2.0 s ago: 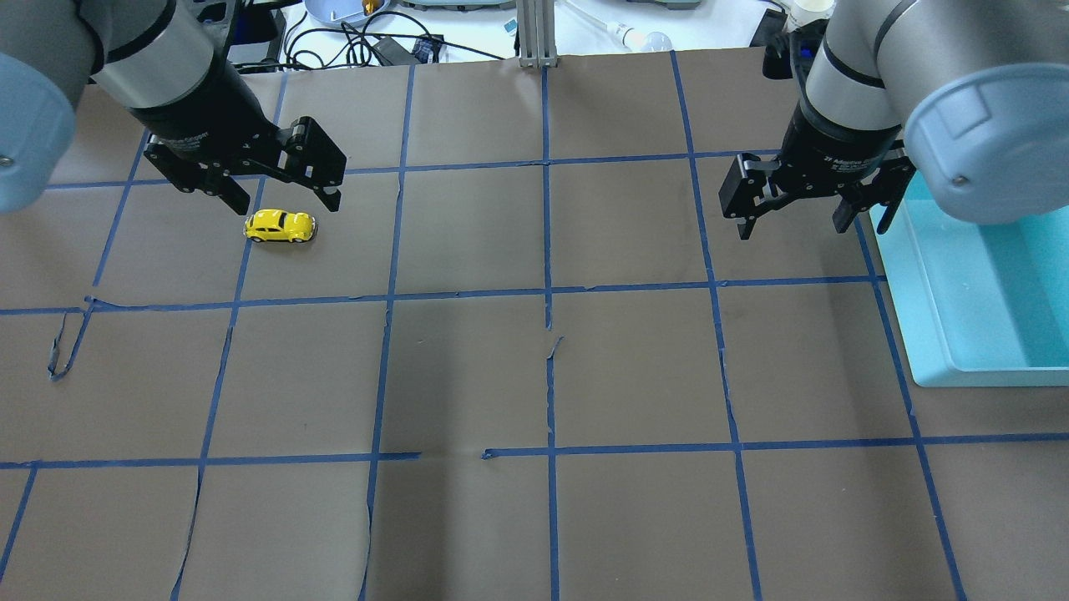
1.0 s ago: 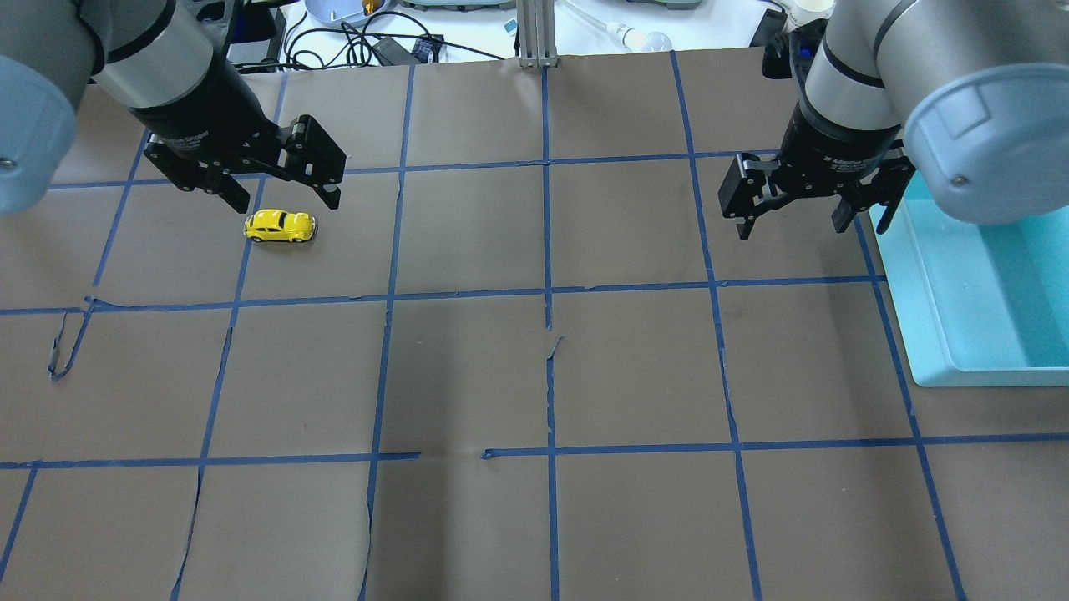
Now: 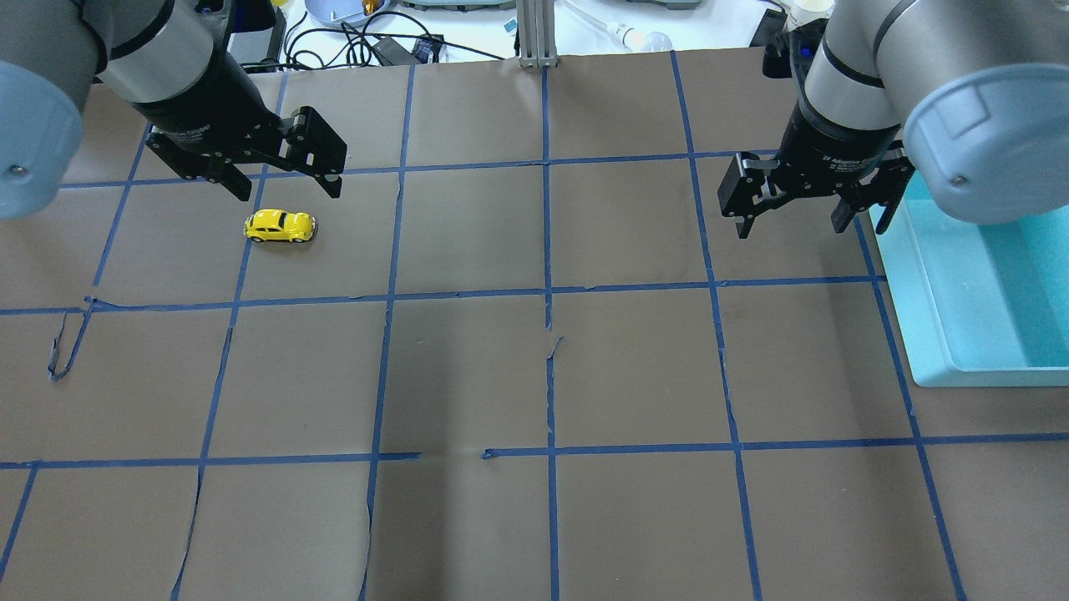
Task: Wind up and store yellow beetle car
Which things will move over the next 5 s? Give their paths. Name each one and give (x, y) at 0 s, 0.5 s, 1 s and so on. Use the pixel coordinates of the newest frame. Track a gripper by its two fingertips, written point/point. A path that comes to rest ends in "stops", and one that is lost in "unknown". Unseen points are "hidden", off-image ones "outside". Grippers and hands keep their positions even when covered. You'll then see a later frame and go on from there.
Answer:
robot's left gripper: (253, 194)/(335, 191) (254, 195)/(336, 192) (253, 194)/(335, 191) (253, 194)/(334, 191) (252, 195)/(334, 191) (255, 195)/(332, 193) (242, 175)/(294, 201) (266, 189)/(274, 234) (286, 191)/(275, 239) stops

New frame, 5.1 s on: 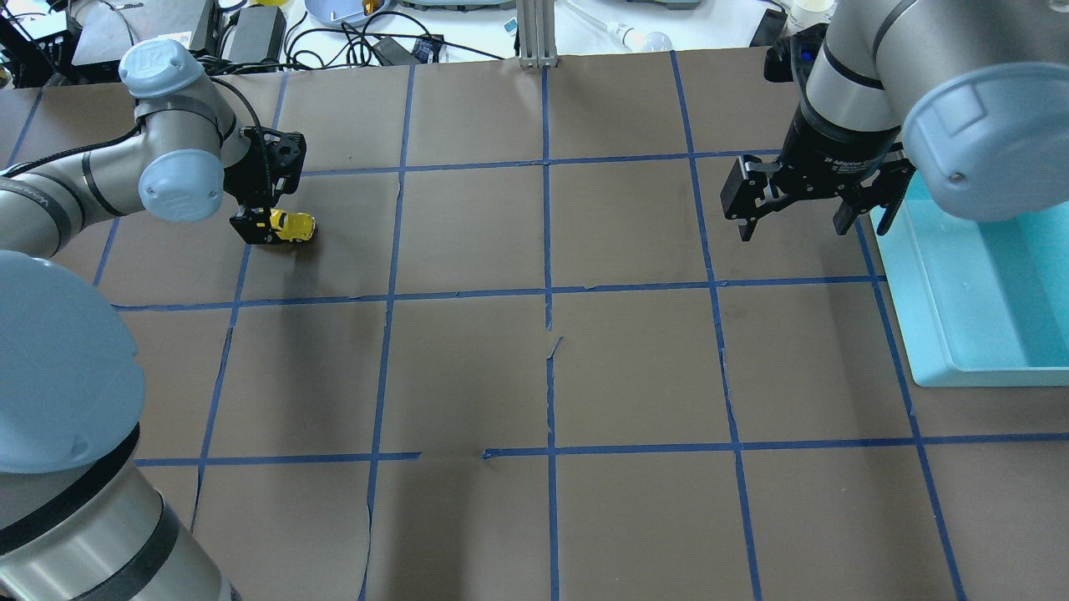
yellow beetle toy car: (281, 227) (281, 227) (281, 227) (281, 227) (273, 228) (257, 230) (244, 231) (233, 234) (224, 235) stops
robot's left gripper: (284, 199)/(272, 245) (282, 204)/(270, 247) (280, 213)/(274, 235) (281, 214)/(275, 236) (273, 216)/(267, 237) (256, 219)/(251, 240) (241, 222)/(237, 243) (231, 224)/(226, 245) (222, 224)/(218, 246) stops

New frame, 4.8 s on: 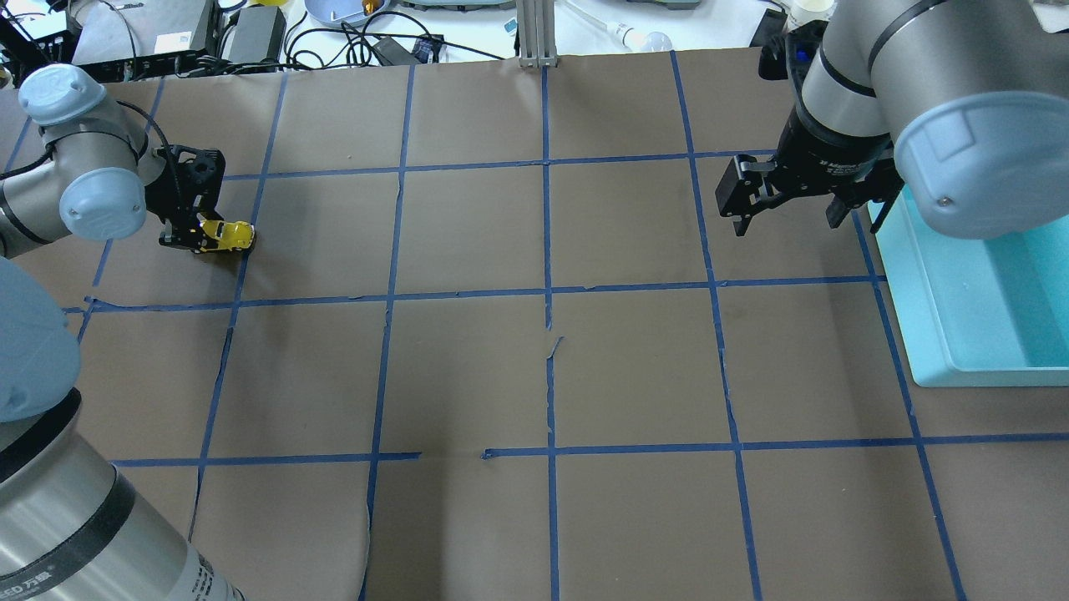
yellow beetle toy car: (219, 235) (218, 235) (225, 235) (337, 233) (460, 230) (634, 226) (713, 224) (730, 224) stops
robot's left gripper: (220, 225)/(215, 246) (218, 224)/(213, 246) (218, 220)/(210, 249) (215, 206)/(203, 253) (215, 207)/(203, 253) (213, 199)/(207, 246) (224, 176)/(238, 223) (214, 174)/(265, 210) (221, 202)/(299, 213) (262, 207)/(345, 207) (257, 200)/(341, 198)
robot's right gripper: (742, 227)/(828, 220) (743, 230)/(828, 223) (744, 231)/(830, 224) (744, 229)/(830, 221) (745, 232)/(830, 224) (747, 232)/(833, 224) (748, 233)/(834, 224) (735, 231)/(817, 222) (720, 218)/(778, 183) (719, 224)/(748, 173) (728, 223)/(748, 173)

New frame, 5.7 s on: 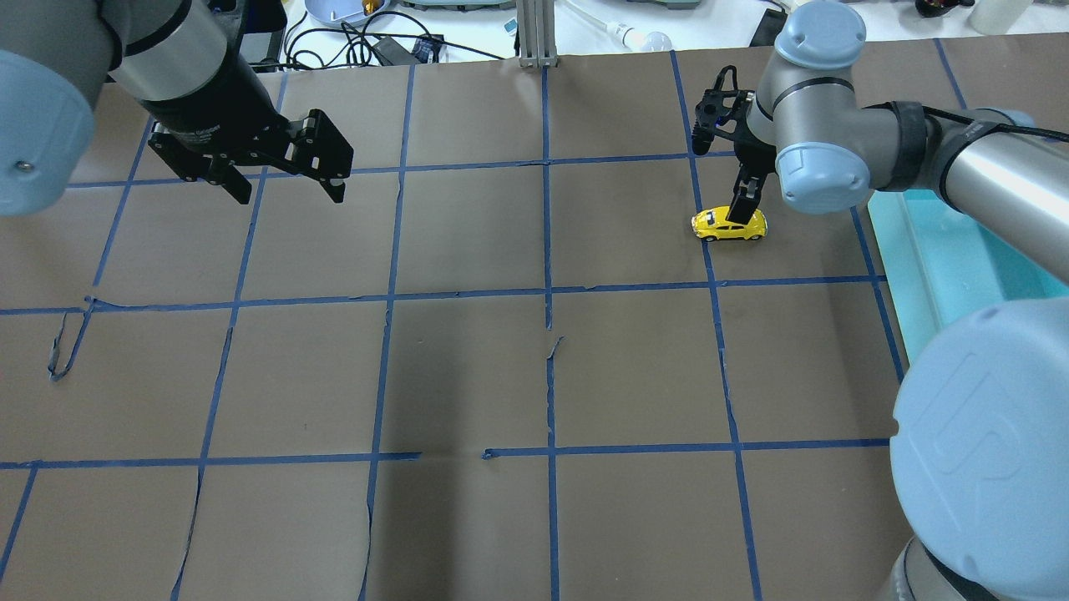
yellow beetle toy car: (730, 224) (730, 224) (730, 224) (730, 224) (734, 220) (755, 204) (819, 168) (946, 168) (987, 204) (983, 239) (971, 255)
robot's right gripper: (735, 217)/(748, 167) (726, 227)/(737, 180) (720, 235)/(731, 188) (719, 246)/(729, 203) (723, 242)/(729, 212) (745, 216)/(748, 191) (834, 179)/(839, 152) (964, 180)/(964, 152) (1000, 219)/(993, 192) (988, 265)/(978, 240) (976, 281)/(966, 257)

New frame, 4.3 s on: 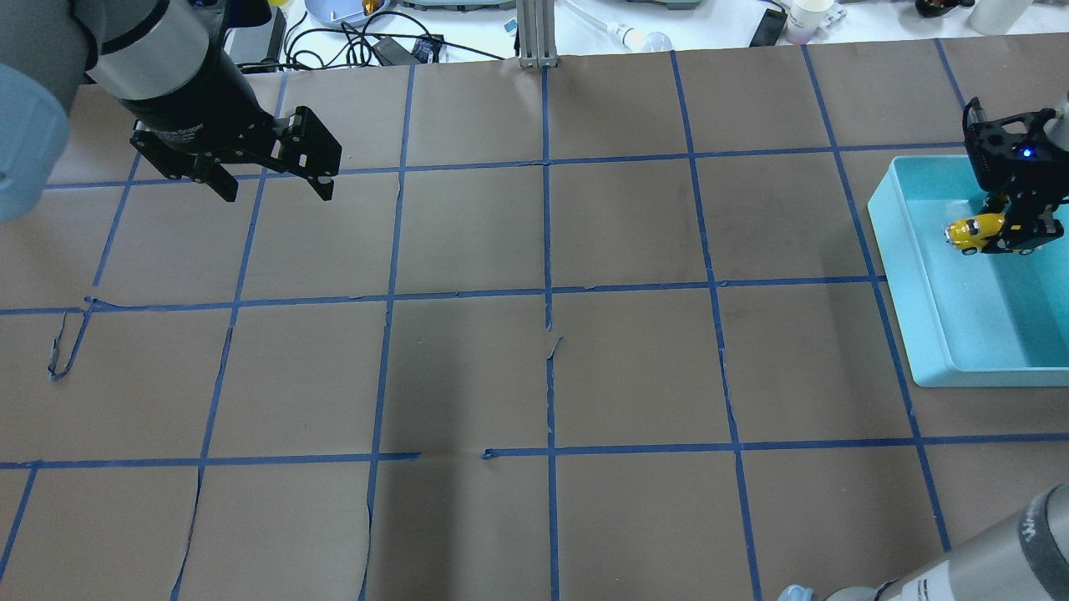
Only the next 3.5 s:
yellow beetle toy car: (989, 232) (976, 247) (964, 263) (954, 275) stops
robot's right gripper: (994, 246)/(986, 220) (981, 276)/(971, 251) (973, 282)/(963, 258) (985, 285)/(968, 237) (1011, 260)/(1021, 209) (991, 233)/(1055, 203) (856, 212)/(937, 199) (759, 207)/(846, 197)

